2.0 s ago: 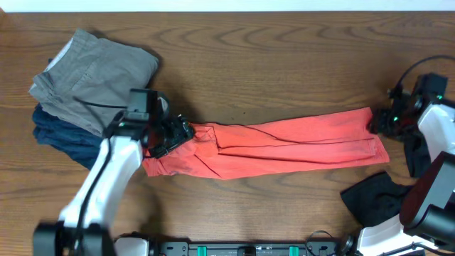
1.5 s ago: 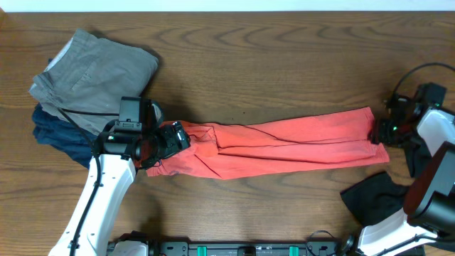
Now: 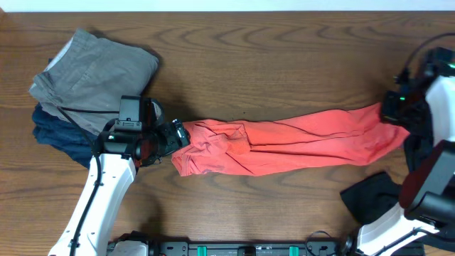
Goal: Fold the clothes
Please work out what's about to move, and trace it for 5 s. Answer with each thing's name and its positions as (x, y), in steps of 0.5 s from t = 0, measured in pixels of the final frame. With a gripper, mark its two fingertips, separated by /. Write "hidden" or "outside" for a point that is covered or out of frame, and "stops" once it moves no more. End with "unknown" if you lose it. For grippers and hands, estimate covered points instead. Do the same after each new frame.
red shirt: (288, 144) (269, 146) (260, 147) (259, 147) (259, 146) (259, 146) (264, 149) (249, 140) (246, 136) (256, 137) (255, 137)
robot's left gripper: (163, 148)/(189, 135) (163, 149)/(189, 135) (163, 149)/(189, 135) (163, 149)/(189, 135) (165, 150)/(194, 137) (178, 143)/(204, 135) (195, 152)/(196, 152) (160, 121)/(161, 121) (236, 117)/(237, 117) (265, 125)/(267, 125) (255, 122)/(256, 122)
robot's right gripper: (382, 121)/(382, 121) (323, 122)/(323, 122) (291, 139)/(297, 139) (273, 139)/(282, 138) (290, 117)/(316, 117) (293, 125)/(320, 126) (302, 126)/(330, 127) (327, 125)/(357, 130) (328, 137)/(358, 143) (325, 141)/(349, 145) (300, 145)/(319, 147)

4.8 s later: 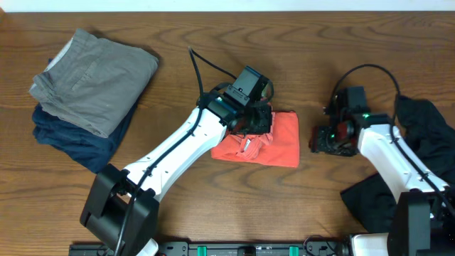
red shirt: (256, 137) (252, 136) (255, 137) (258, 138) (260, 137) (263, 135) (262, 135) (261, 135) (265, 134) (262, 136) (258, 137)
robot's left gripper: (265, 124)/(266, 124) (242, 112)/(244, 111) (250, 113)/(251, 113) (276, 127)/(277, 127) (280, 126)/(293, 126) (227, 103)/(240, 100) (214, 131)/(227, 128) (220, 144)/(232, 142) (223, 158)/(230, 157) (204, 129)/(223, 127) (216, 110)/(234, 108)
robot's right gripper: (310, 144)/(329, 147) (293, 148)/(312, 148) (291, 149)/(310, 149) (291, 149)/(311, 149) (290, 151)/(313, 151) (310, 117)/(335, 119) (271, 152)/(289, 149) (292, 158)/(297, 158) (304, 132)/(315, 132) (305, 127)/(322, 128) (264, 146)/(280, 144)

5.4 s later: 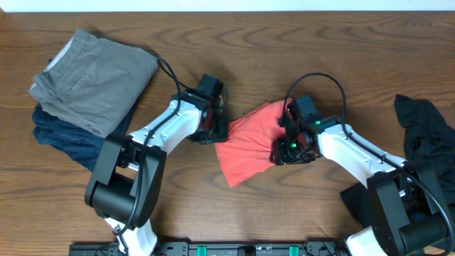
red shirt: (256, 140) (244, 142) (244, 142) (244, 142) (237, 133) (222, 113) (178, 85) (117, 66) (94, 78) (90, 78) (90, 78)
robot's left gripper: (216, 140)/(224, 139) (207, 173)/(212, 173) (190, 115)/(221, 111) (215, 109)/(241, 108) (235, 122)/(249, 120) (239, 114)/(241, 114) (161, 54)/(163, 53) (66, 49)/(68, 47) (27, 81)/(47, 57) (94, 58)/(119, 40) (163, 136)/(193, 127)
robot's right gripper: (272, 158)/(287, 158) (296, 118)/(319, 118) (296, 140)/(321, 140) (295, 143)/(320, 143) (294, 144)/(320, 144) (294, 144)/(320, 145) (294, 144)/(320, 145) (294, 144)/(320, 145) (292, 145)/(323, 146) (283, 137)/(313, 138) (295, 129)/(324, 135)

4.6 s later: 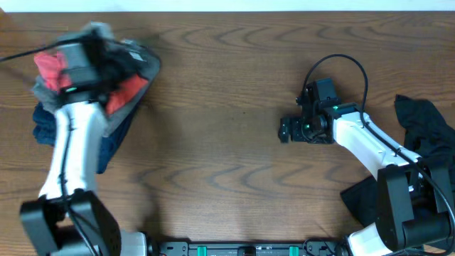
robot's left gripper: (125, 65)/(152, 50) (156, 151)/(188, 142) (144, 166)/(179, 157) (128, 159)/(167, 153) (128, 169)/(166, 164) stops
robot's right gripper: (279, 133)/(309, 135) (306, 133)/(336, 144) (319, 157)/(350, 169) (342, 147)/(379, 156) (350, 153)/(388, 163) (345, 168)/(382, 179) (342, 150)/(384, 150) (333, 142)/(375, 137) (326, 145)/(366, 140) stops

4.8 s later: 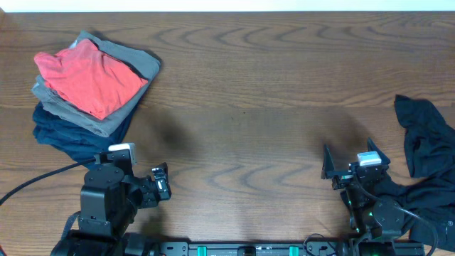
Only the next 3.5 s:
robot's left gripper: (128, 169)/(166, 164) (122, 174)/(158, 166) (130, 155)/(163, 149) (127, 147)/(163, 145) stops

